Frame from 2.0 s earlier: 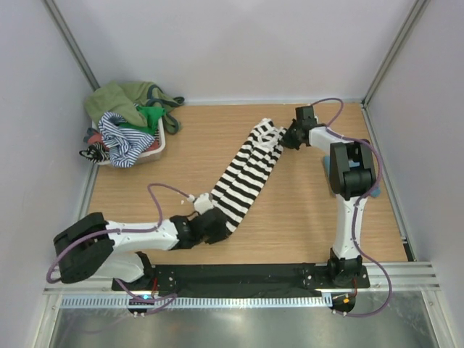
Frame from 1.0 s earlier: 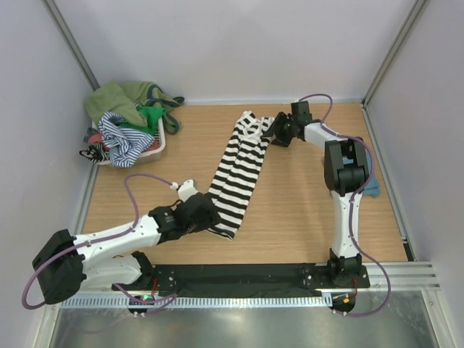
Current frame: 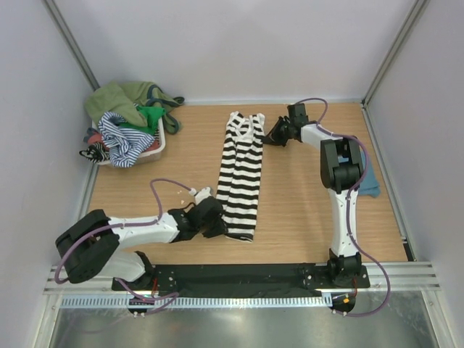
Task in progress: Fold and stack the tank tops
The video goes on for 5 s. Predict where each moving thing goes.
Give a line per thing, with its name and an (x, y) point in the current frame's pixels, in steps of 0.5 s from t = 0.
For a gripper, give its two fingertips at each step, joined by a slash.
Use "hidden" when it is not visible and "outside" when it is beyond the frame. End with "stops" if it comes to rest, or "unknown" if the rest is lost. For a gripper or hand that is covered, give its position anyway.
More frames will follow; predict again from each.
black-and-white striped tank top: (241, 176) (244, 177) (244, 177) (244, 177) (244, 177) (244, 177) (244, 178) (244, 174) (243, 168) (243, 158) (244, 155)
robot's left gripper: (225, 230)/(227, 230) (224, 240)/(239, 235) (214, 241)/(224, 238) (212, 239)/(226, 236) (216, 235)/(229, 232) (219, 233)/(229, 231) (227, 233)/(230, 232) (229, 229)/(229, 228) (227, 213)/(227, 213) (223, 187)/(223, 187) (228, 170)/(228, 170)
robot's right gripper: (262, 142)/(262, 142) (260, 135)/(267, 140) (264, 178)/(271, 180) (268, 226)/(277, 228) (264, 230)/(273, 232) (266, 233)/(266, 233) (267, 234)/(267, 234) (267, 230)/(267, 230) (264, 209)/(264, 209) (263, 178)/(263, 178) (264, 161)/(264, 161)

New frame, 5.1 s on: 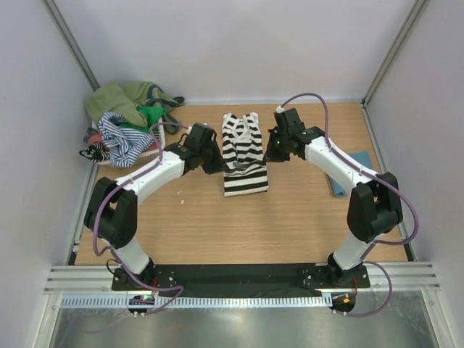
robot's left gripper: (228, 168)/(228, 168) (226, 159)/(226, 159) (228, 152)/(228, 152) (228, 155)/(228, 155) (221, 158)/(231, 151) (217, 171)/(228, 165) (227, 184)/(232, 181) (223, 188)/(231, 184) (224, 190)/(233, 186) (218, 193)/(230, 189) (217, 197)/(227, 193)
robot's right gripper: (264, 160)/(264, 160) (264, 152)/(264, 152) (263, 146)/(263, 146) (261, 149)/(261, 149) (257, 142)/(267, 145) (263, 153)/(270, 156) (265, 180)/(266, 181) (267, 179)/(274, 182) (262, 186)/(270, 189) (263, 191)/(263, 192) (262, 192)/(263, 192)

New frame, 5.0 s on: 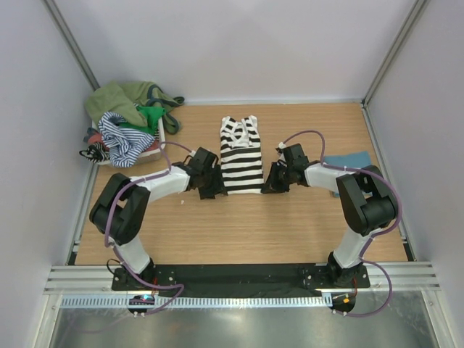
black-and-white striped tank top: (241, 155) (241, 155) (245, 178) (248, 190) (248, 191) (249, 192) (249, 191) (251, 188) (252, 182) (251, 177) (248, 172)
robot's left gripper: (216, 197)/(227, 193) (225, 193)/(226, 193) (225, 215)/(225, 215) (230, 222)/(230, 222) (231, 218)/(231, 218) (233, 217)/(233, 217) (235, 214)/(236, 214) (231, 199)/(232, 199) (231, 177)/(232, 177) (229, 168)/(229, 168) (226, 159)/(226, 158)
robot's right gripper: (262, 192)/(263, 192) (262, 192)/(262, 192) (268, 216)/(268, 216) (277, 219)/(277, 219) (280, 209)/(280, 209) (283, 206)/(283, 206) (282, 200)/(283, 200) (279, 185)/(279, 185) (276, 165)/(277, 165) (269, 152)/(269, 152) (261, 147)/(261, 147)

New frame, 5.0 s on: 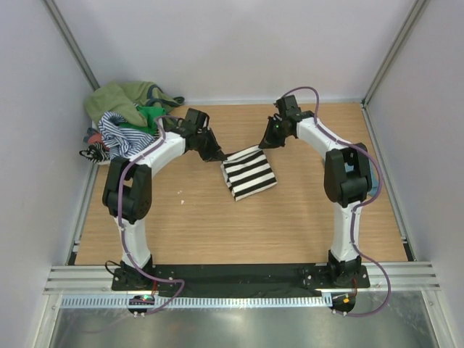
robot's left gripper: (226, 159)/(226, 158) (217, 163)/(222, 158) (215, 153)/(222, 148) (230, 161)/(231, 160) (229, 154)/(236, 151) (243, 180)/(246, 178) (236, 203)/(238, 202) (218, 199)/(230, 196) (218, 186)/(233, 182) (221, 185)/(232, 180) (221, 184)/(232, 178)
robot's right gripper: (261, 147)/(261, 147) (250, 132)/(261, 137) (260, 141)/(263, 142) (259, 174)/(259, 174) (263, 167)/(264, 168) (251, 140)/(251, 140) (250, 152)/(250, 152) (262, 149)/(272, 154) (262, 169)/(277, 174) (253, 171)/(263, 174) (254, 172)/(260, 174)

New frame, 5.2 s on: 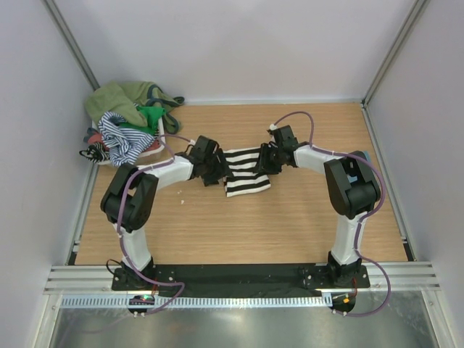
black-and-white striped tank top: (246, 172) (246, 172) (248, 171) (246, 176) (241, 182) (236, 184) (226, 190) (220, 195) (220, 195) (223, 192) (238, 184)
folded blue tank top: (352, 174) (352, 174) (352, 174) (352, 174) (352, 174) (337, 176) (308, 181) (294, 183) stops
robot's left gripper: (219, 182)/(232, 175) (223, 177)/(233, 171) (235, 175)/(235, 175) (231, 180)/(231, 180) (225, 185)/(226, 184) (225, 186)/(226, 186) (212, 192)/(212, 192) (206, 198)/(206, 198) (206, 198)/(206, 198) (207, 198)/(208, 197) (227, 186)/(228, 186)
robot's right gripper: (254, 172)/(260, 174) (254, 172)/(260, 173) (261, 175)/(261, 175) (293, 169)/(308, 174) (325, 171)/(341, 175) (330, 178)/(331, 178) (278, 188)/(287, 188) (243, 190)/(258, 192) (229, 194)/(241, 196) (231, 195)/(231, 195) (249, 181)/(249, 181)

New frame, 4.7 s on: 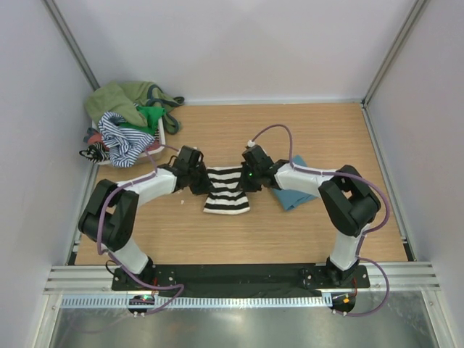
black-and-white striped tank top: (226, 190) (251, 179) (277, 173) (290, 177) (296, 179) (295, 180) stops
robot's left gripper: (215, 191)/(215, 191) (237, 183)/(237, 182) (272, 180)/(272, 180) (287, 182)/(288, 182) (288, 188)/(289, 188) (274, 195)/(287, 193) (292, 177)/(297, 176) (282, 194)/(284, 194) (255, 186)/(262, 186) (199, 195)/(224, 196) (180, 202)/(204, 205)
robot's right gripper: (239, 189)/(239, 189) (258, 176)/(258, 176) (285, 168)/(285, 168) (301, 170)/(302, 170) (300, 174)/(301, 174) (301, 161)/(317, 165) (305, 150)/(305, 150) (298, 172)/(298, 172) (303, 156)/(307, 163) (282, 171)/(300, 174) (278, 189)/(297, 189)

